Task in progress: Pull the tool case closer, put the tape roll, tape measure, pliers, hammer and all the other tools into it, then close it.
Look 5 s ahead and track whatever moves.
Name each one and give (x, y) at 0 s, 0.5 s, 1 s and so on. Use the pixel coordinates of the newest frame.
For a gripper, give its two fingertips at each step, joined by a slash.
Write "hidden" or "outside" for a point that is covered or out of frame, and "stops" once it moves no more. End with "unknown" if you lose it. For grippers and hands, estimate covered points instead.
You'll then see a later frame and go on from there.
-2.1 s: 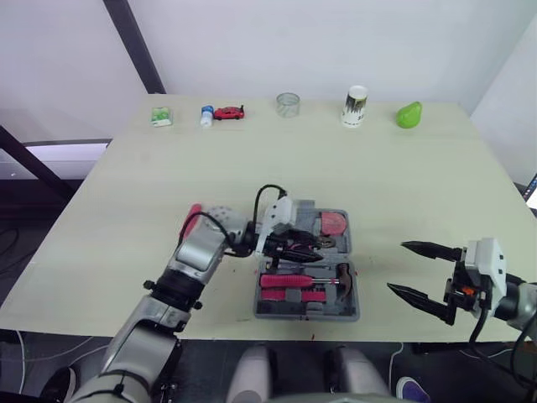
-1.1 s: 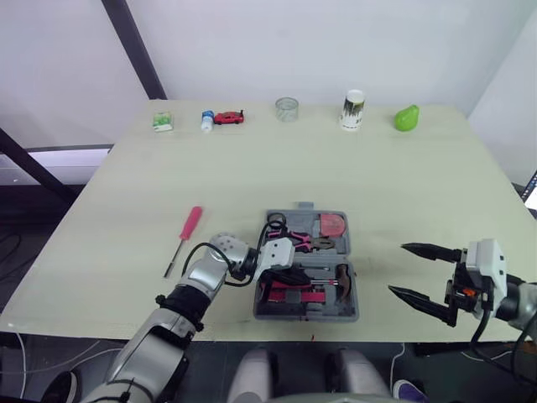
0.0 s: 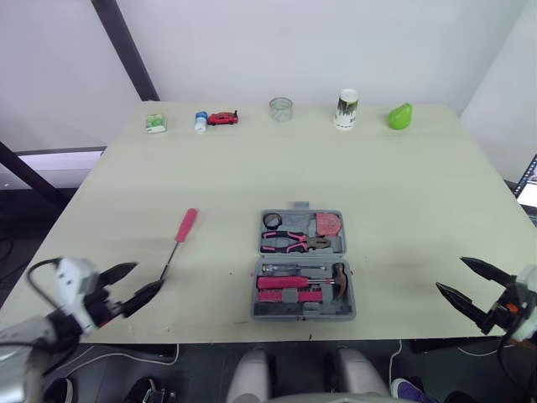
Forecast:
red-handled screwdriver: (180, 238) (180, 238) (180, 239) (179, 244) (188, 266) (195, 280) (197, 280) (198, 279) stops
left gripper: (138, 263)/(164, 281) (106, 270)/(138, 281) (141, 237)/(173, 243) (173, 237)/(200, 241) (184, 259)/(202, 260) (193, 272)/(207, 271) (192, 259)/(215, 266) (190, 244)/(204, 271) (200, 245)/(193, 282) (210, 239)/(218, 264) (208, 247)/(220, 265)
right gripper: (460, 258)/(435, 283) (464, 262)/(441, 288) (420, 235)/(402, 272) (389, 223)/(377, 266) (384, 227)/(374, 271) (380, 231)/(372, 277) (378, 232)/(371, 278) (375, 229)/(368, 274) (368, 226)/(361, 272) (365, 226)/(357, 270) (366, 230)/(359, 275)

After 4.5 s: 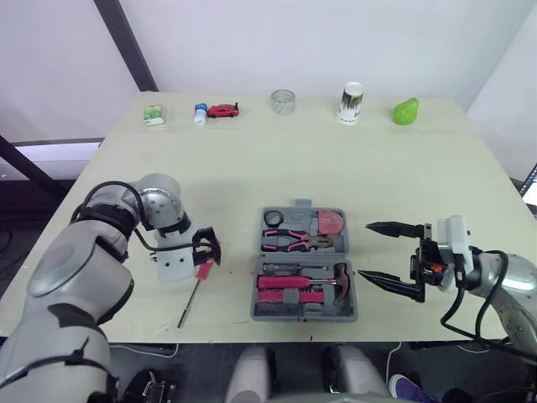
red-handled screwdriver: (200, 278) (202, 277) (204, 276) (207, 274) (214, 261) (211, 237) (205, 217) (210, 209) (198, 243) (198, 268) (207, 273)
left gripper: (210, 239)/(218, 264) (208, 247)/(220, 265) (206, 254)/(223, 265) (206, 261)/(217, 265) (210, 249)/(221, 251) (206, 231)/(216, 228) (203, 213)/(205, 219) (209, 206)/(216, 213) (194, 238)/(206, 240) (193, 260)/(206, 259) (191, 265)/(217, 263)

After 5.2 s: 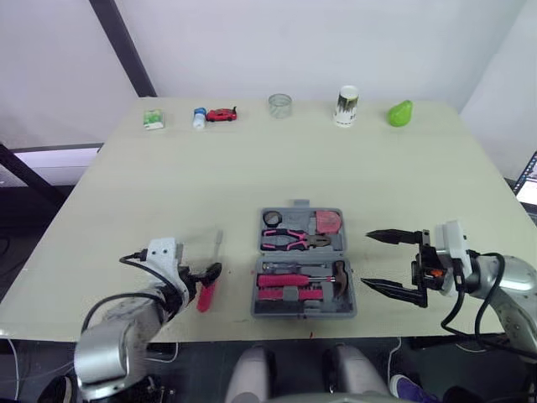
red-handled screwdriver: (211, 274) (213, 272) (211, 271) (204, 260) (226, 252) (258, 266) (284, 291) (299, 304) (306, 305) (310, 307) (309, 309)
left gripper: (187, 266)/(221, 264) (195, 269)/(228, 270) (203, 269)/(216, 269) (198, 258)/(210, 261) (223, 247)/(230, 256) (257, 260)/(260, 271) (281, 285)/(282, 297) (297, 297)/(298, 311) (304, 298)/(306, 313) (308, 297)/(312, 318) (311, 290)/(315, 324)
right gripper: (365, 234)/(360, 280) (365, 233)/(361, 278) (365, 233)/(360, 278) (364, 233)/(359, 279) (365, 235)/(361, 281) (372, 240)/(367, 285) (382, 245)/(375, 290) (388, 254)/(382, 301) (391, 264)/(390, 314) stops

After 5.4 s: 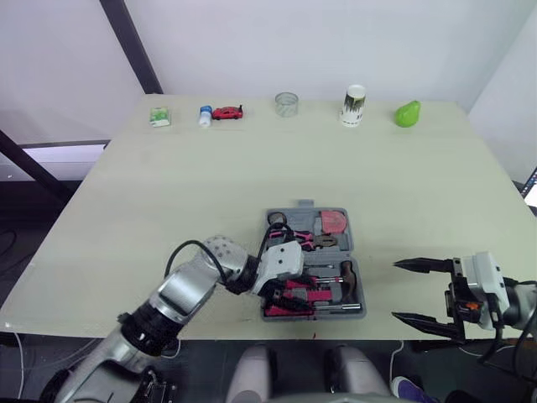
red-handled screwdriver: (308, 310) (308, 310) (307, 311) (307, 311) (307, 311) (307, 311) (307, 311) (307, 311) (304, 318) (304, 323) (303, 327)
grey tool case: (311, 264) (311, 264) (310, 266) (308, 266) (307, 266) (307, 266) (307, 266) (307, 266) (305, 272) (305, 276) (304, 279)
black tape roll: (277, 220) (277, 220) (276, 222) (274, 222) (272, 222) (272, 222) (272, 222) (272, 222) (273, 225) (272, 228) (271, 230)
pink tape measure: (333, 222) (333, 222) (331, 222) (330, 222) (328, 222) (328, 222) (328, 222) (328, 222) (330, 228) (330, 231) (329, 233)
pink and black pliers: (301, 241) (301, 241) (300, 242) (298, 242) (297, 243) (296, 243) (296, 243) (296, 243) (296, 248) (295, 251) (295, 253)
red-handled hammer: (313, 280) (313, 280) (311, 281) (310, 282) (308, 282) (308, 282) (308, 282) (308, 282) (306, 289) (306, 293) (305, 296)
clear tester screwdriver: (300, 267) (300, 267) (298, 268) (296, 268) (295, 269) (294, 269) (294, 269) (294, 269) (294, 275) (294, 279) (292, 282)
left gripper: (318, 284)/(315, 308) (316, 301)/(317, 306) (315, 306)/(315, 310) (280, 279)/(281, 283) (245, 253)/(246, 256) (248, 252)/(248, 255) (259, 258)/(259, 261) (267, 258)/(267, 260) (265, 262)/(265, 264) (265, 266)/(265, 269) (264, 269)/(264, 271)
right gripper: (393, 264)/(391, 313) (392, 261)/(389, 309) (392, 258)/(388, 306) (379, 256)/(377, 284) (366, 255)/(366, 261) (349, 254)/(349, 257) (343, 254)/(343, 256) (343, 254)/(343, 256) (342, 261)/(342, 264) (342, 264)/(342, 267) (342, 267)/(342, 269)

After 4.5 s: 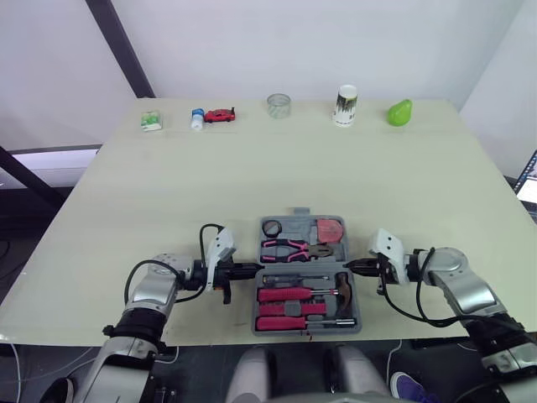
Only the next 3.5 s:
grey tool case: (305, 276) (304, 279) (304, 280) (304, 280) (303, 281) (300, 281) (299, 281) (299, 290)
black tape roll: (272, 228) (271, 230) (270, 231) (270, 231) (269, 231) (265, 231) (259, 232) (255, 251)
pink tape measure: (330, 231) (329, 233) (328, 233) (328, 233) (327, 233) (324, 231) (326, 231) (332, 248)
pink and black pliers: (295, 251) (295, 253) (294, 254) (294, 254) (294, 255) (290, 255) (288, 256) (287, 262)
left gripper: (265, 266)/(265, 269) (264, 269)/(264, 271) (255, 267)/(255, 271) (263, 283)/(263, 287) (280, 308)/(280, 312) (278, 316)/(278, 320) (276, 317)/(276, 321) (273, 311)/(273, 315)
right gripper: (342, 264)/(342, 267) (342, 267)/(342, 269) (349, 268)/(349, 270) (354, 254)/(350, 259) (350, 236)/(343, 243) (325, 237)/(334, 241) (321, 231)/(330, 236) (323, 226)/(333, 231)

